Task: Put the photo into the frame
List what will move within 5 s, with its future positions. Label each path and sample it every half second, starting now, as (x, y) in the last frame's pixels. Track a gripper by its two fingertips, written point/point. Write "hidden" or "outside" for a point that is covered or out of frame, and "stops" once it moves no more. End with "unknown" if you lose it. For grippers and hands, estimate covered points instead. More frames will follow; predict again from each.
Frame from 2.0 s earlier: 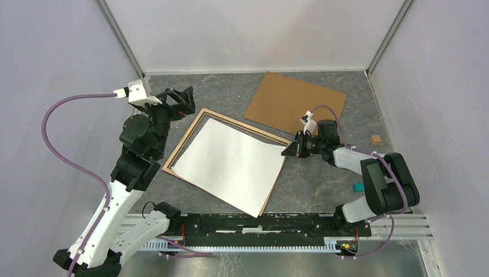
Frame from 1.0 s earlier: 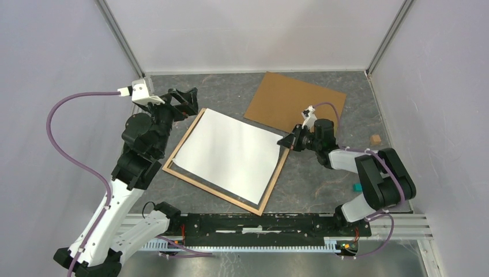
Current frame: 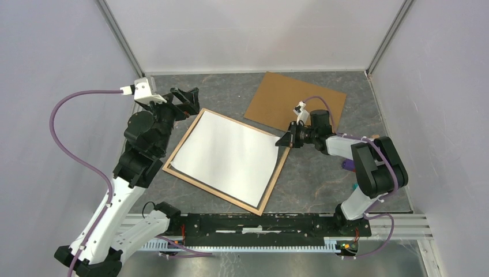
robot's left gripper: (173, 93)/(196, 88) (174, 93)/(196, 88) (175, 93)/(197, 88) (175, 93)/(197, 88) (175, 93)/(198, 88) (177, 93)/(200, 88) (180, 94)/(202, 89) (182, 94)/(204, 90) (189, 94)/(211, 90) (213, 97)/(233, 94) (235, 100)/(253, 97)
robot's right gripper: (276, 144)/(276, 144) (273, 144)/(275, 144) (269, 147)/(274, 147) (271, 146)/(271, 146) (272, 149)/(272, 149) (269, 147)/(269, 147) (271, 146)/(282, 146) (283, 148)/(296, 145) (286, 149)/(301, 145) (307, 140)/(325, 141) (324, 135)/(339, 140)

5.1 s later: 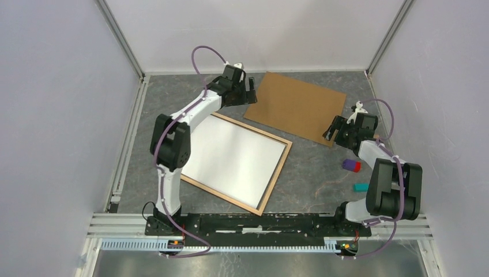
brown backing board: (296, 107) (296, 107) (296, 107) (296, 108) (293, 112) (287, 118) (282, 123) (277, 125) stops
robot's left gripper: (238, 103)/(256, 101) (242, 108)/(260, 105) (245, 113)/(261, 109) (247, 114)/(263, 109) (246, 103)/(260, 95) (236, 126)/(250, 117) (229, 134)/(246, 126) (213, 135)/(230, 126) (239, 152)/(248, 139) (247, 146)/(250, 138) (248, 143)/(249, 139)
robot's right gripper: (324, 135)/(339, 140) (323, 134)/(338, 139) (324, 135)/(338, 141) (321, 134)/(334, 140) (322, 130)/(334, 136) (313, 150)/(325, 155) (310, 152)/(323, 155) (307, 155)/(320, 157) stops

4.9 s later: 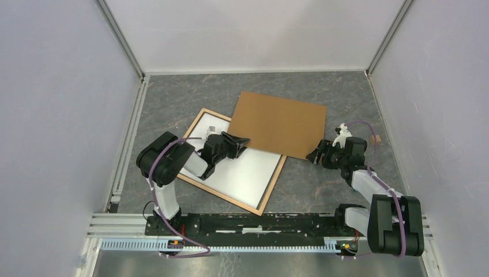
white photo sheet: (228, 158) (228, 158) (228, 158) (228, 158) (228, 158) (228, 158) (228, 158) (228, 158) (228, 158) (226, 160) (220, 166)
wooden picture frame: (228, 158) (228, 158) (228, 158) (228, 158) (228, 158) (228, 158) (228, 158) (228, 158) (228, 158) (227, 160) (221, 166)
brown backing board: (278, 125) (276, 122) (268, 115) (264, 113) (265, 116) (263, 116) (264, 118) (269, 115) (280, 96) (285, 71) (264, 85)
robot's left gripper: (248, 144)/(249, 139) (246, 135)/(246, 135) (239, 120)/(239, 120) (238, 116)/(238, 116) (237, 117)/(237, 117) (235, 116)/(235, 116) (234, 115)/(234, 115) (236, 112)/(238, 108) (205, 92)/(221, 85) (180, 100)/(200, 93) (172, 100)/(193, 93)
robot's right gripper: (306, 156)/(319, 159) (307, 156)/(319, 158) (311, 146)/(328, 146) (286, 151)/(301, 139) (285, 158)/(297, 144) (292, 154)/(302, 143) (293, 149)/(300, 142) (296, 145)/(296, 145) (309, 130)/(309, 130) (319, 111)/(319, 111) (289, 117)/(289, 117)

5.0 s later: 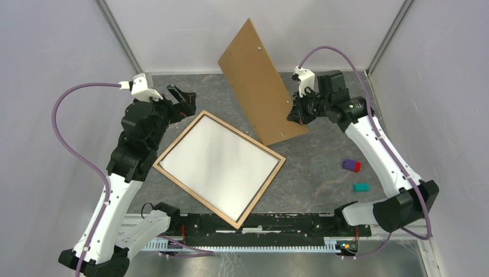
white photo sheet: (219, 166) (207, 166) (207, 166) (207, 166) (212, 164) (218, 161) (222, 159) stops
wooden picture frame: (220, 166) (207, 166) (207, 166) (207, 166) (212, 164) (218, 161) (222, 159) stops
brown backing board: (262, 86) (263, 81) (315, 68) (319, 74) (317, 76) (316, 77) (314, 78) (293, 74) (248, 81) (214, 122) (217, 159)
robot's left gripper: (172, 100)/(193, 93) (172, 100)/(193, 93) (224, 146)/(238, 136) (248, 156)/(262, 146) (260, 151)/(272, 141) (273, 140)/(286, 130) (260, 113)/(272, 105) (225, 95)/(239, 93) (176, 101)/(196, 98) (151, 109)/(172, 100) (166, 107)/(188, 100)
robot's right gripper: (287, 118)/(287, 118) (287, 110)/(287, 110) (331, 101)/(331, 101) (337, 107)/(337, 107) (340, 110)/(340, 110) (337, 116)/(337, 116) (335, 114)/(335, 114) (319, 109)/(319, 109) (281, 103)/(281, 103) (247, 129)/(247, 129) (252, 160)/(252, 160)

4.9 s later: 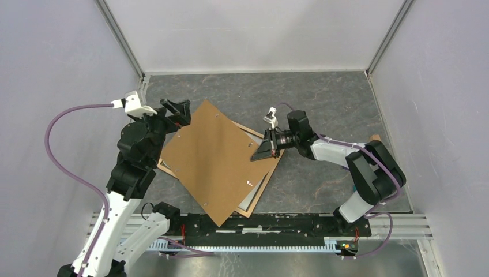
brown backing board: (216, 159) (220, 159) (221, 161) (221, 163) (220, 163) (220, 163) (221, 161) (228, 153) stops
robot's left gripper: (165, 107)/(187, 100) (167, 107)/(189, 101) (169, 107)/(190, 101) (171, 107)/(192, 102) (172, 107)/(193, 103) (174, 107)/(195, 103) (176, 107)/(197, 103) (177, 107)/(198, 103) (178, 107)/(199, 103) stops
robot's right gripper: (252, 159)/(252, 159) (256, 160)/(256, 160) (259, 161)/(262, 162) (266, 156)/(275, 153) (274, 168)/(286, 166) (274, 172)/(279, 174) (275, 168)/(275, 169) (285, 155)/(285, 155) (295, 140)/(296, 141) (292, 152)/(296, 155) (286, 148)/(288, 150)

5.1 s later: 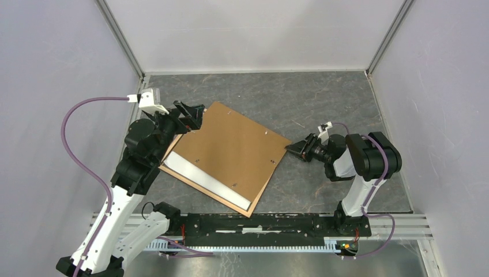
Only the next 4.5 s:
brown backing board: (231, 151) (230, 150) (230, 149) (230, 149) (230, 149) (229, 146) (226, 151) (221, 157) stops
robot's right gripper: (286, 147)/(287, 149) (285, 145)/(288, 148) (285, 140)/(288, 143) (284, 138)/(286, 140) (282, 139)/(283, 140) (281, 131)/(281, 131) (276, 134)/(276, 134) (271, 137)/(271, 137) (269, 139)/(269, 139) (270, 141)/(271, 141)

